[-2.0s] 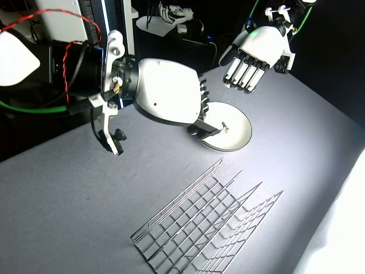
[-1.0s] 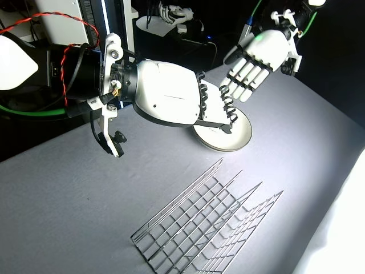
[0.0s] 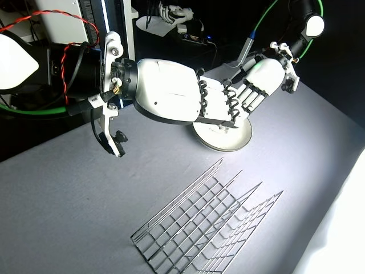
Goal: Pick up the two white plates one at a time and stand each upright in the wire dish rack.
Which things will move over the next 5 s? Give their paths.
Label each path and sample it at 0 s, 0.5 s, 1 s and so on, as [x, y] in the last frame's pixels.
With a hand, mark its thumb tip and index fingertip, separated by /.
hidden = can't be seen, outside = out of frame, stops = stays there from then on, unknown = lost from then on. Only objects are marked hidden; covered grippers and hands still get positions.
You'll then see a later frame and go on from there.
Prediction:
left robot hand: [174, 91]/[235, 95] [169, 95]/[227, 96] [163, 108]/[220, 102] [160, 126]/[220, 110] [164, 135]/[219, 111] [165, 138]/[220, 111] [166, 138]/[221, 111] [167, 139]/[221, 110] stops
right robot hand: [232, 82]/[227, 111] [230, 85]/[224, 114] [231, 89]/[223, 115] [230, 90]/[222, 115] [228, 92]/[219, 116] [229, 92]/[220, 116] [233, 91]/[223, 116] [238, 89]/[228, 115] [242, 87]/[233, 114] [238, 88]/[229, 115] [237, 88]/[228, 115]

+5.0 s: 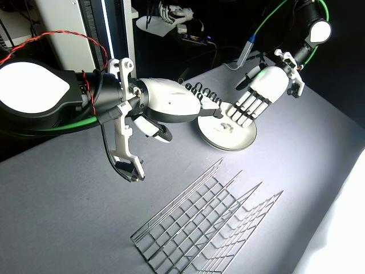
white plate: [227, 126] [216, 131] [216, 131] [216, 131] [216, 131] [216, 131] [215, 130] [214, 129] [214, 125] [219, 118] [230, 111]
left robot hand: [169, 139]/[220, 109] [173, 139]/[224, 106] [164, 139]/[217, 111] [171, 141]/[217, 114] [180, 149]/[219, 123] [191, 152]/[222, 126] [197, 146]/[217, 122] [198, 140]/[217, 120] [200, 133]/[219, 116] [209, 120]/[228, 107] [218, 106]/[238, 99]
right robot hand: [237, 88]/[228, 115] [224, 100]/[214, 126] [222, 101]/[213, 127] [222, 101]/[213, 127] [222, 101]/[213, 127] [222, 101]/[213, 127] [222, 101]/[213, 127] [226, 99]/[218, 126] [246, 90]/[246, 119] [260, 77]/[268, 108] [268, 73]/[278, 104]

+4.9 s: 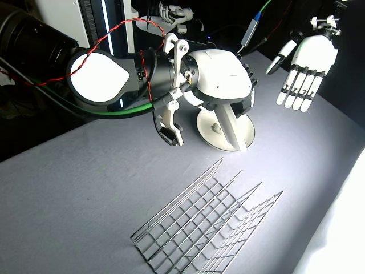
white plate: [228, 112] [241, 107] [250, 103] [251, 108] [247, 125] [239, 151] [234, 175] [224, 199] [217, 216] [208, 220] [208, 223]
wire dish rack: [206, 225] [206, 225] [206, 225] [206, 225] [206, 225] [206, 225] [206, 225] [205, 226] [205, 229] [200, 228] [200, 229]
left robot hand: [216, 108]/[235, 100] [229, 96]/[250, 94] [239, 86]/[261, 90] [240, 87]/[265, 95] [237, 102]/[262, 113] [231, 126]/[255, 142] [226, 154]/[245, 173] [214, 180]/[234, 200] [206, 198]/[226, 217] [196, 201]/[214, 221] [217, 166]/[287, 228]
right robot hand: [268, 73]/[278, 103] [269, 72]/[277, 105] [266, 73]/[270, 107] [253, 76]/[257, 110] [241, 79]/[244, 111] [233, 81]/[236, 112] [232, 84]/[234, 114] [231, 85]/[232, 115] [230, 86]/[230, 115] [237, 90]/[240, 119] [235, 89]/[238, 119]

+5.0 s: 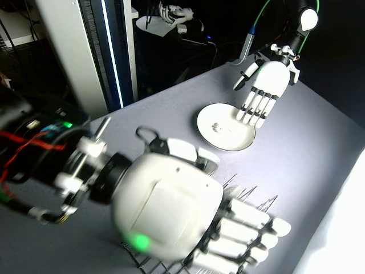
white plate: [226, 127] [230, 125] [233, 123] [235, 122] [235, 122] [235, 122] [235, 122] [235, 122] [233, 121] [227, 122] [223, 110]
left robot hand: [217, 166]/[287, 228] [204, 144]/[271, 173] [191, 122]/[255, 117] [189, 121]/[246, 102] [196, 135]/[241, 113] [204, 138]/[242, 117] [215, 142]/[248, 121] [218, 141]/[244, 120] [219, 132]/[238, 117] [215, 125]/[234, 115] [213, 106]/[234, 102]
right robot hand: [235, 89]/[238, 119] [233, 89]/[237, 119] [232, 89]/[236, 119] [231, 89]/[236, 119] [231, 89]/[236, 119] [231, 89]/[236, 119] [231, 89]/[236, 119] [231, 89]/[236, 119] [231, 90]/[236, 119] [240, 87]/[247, 118] [251, 86]/[261, 116]

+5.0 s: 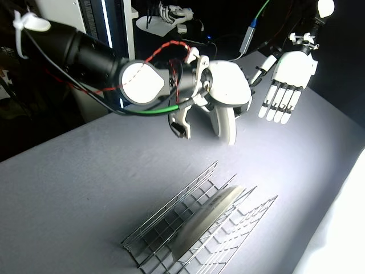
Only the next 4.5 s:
white plate: [223, 110] [228, 94] [233, 95] [233, 127] [222, 155] [213, 174] [208, 184] [206, 188] stops
left robot hand: [213, 106]/[234, 102] [218, 82]/[240, 84] [222, 76]/[247, 84] [223, 104]/[248, 117] [214, 130]/[235, 146] [203, 151]/[224, 167] [195, 156]/[226, 171] [188, 150]/[233, 163] [186, 117]/[250, 112] [166, 103]/[242, 77]
right robot hand: [251, 86]/[261, 116] [255, 85]/[266, 116] [256, 85]/[266, 115] [258, 85]/[269, 115] [257, 85]/[267, 115] [254, 85]/[264, 115] [253, 85]/[263, 115] stops

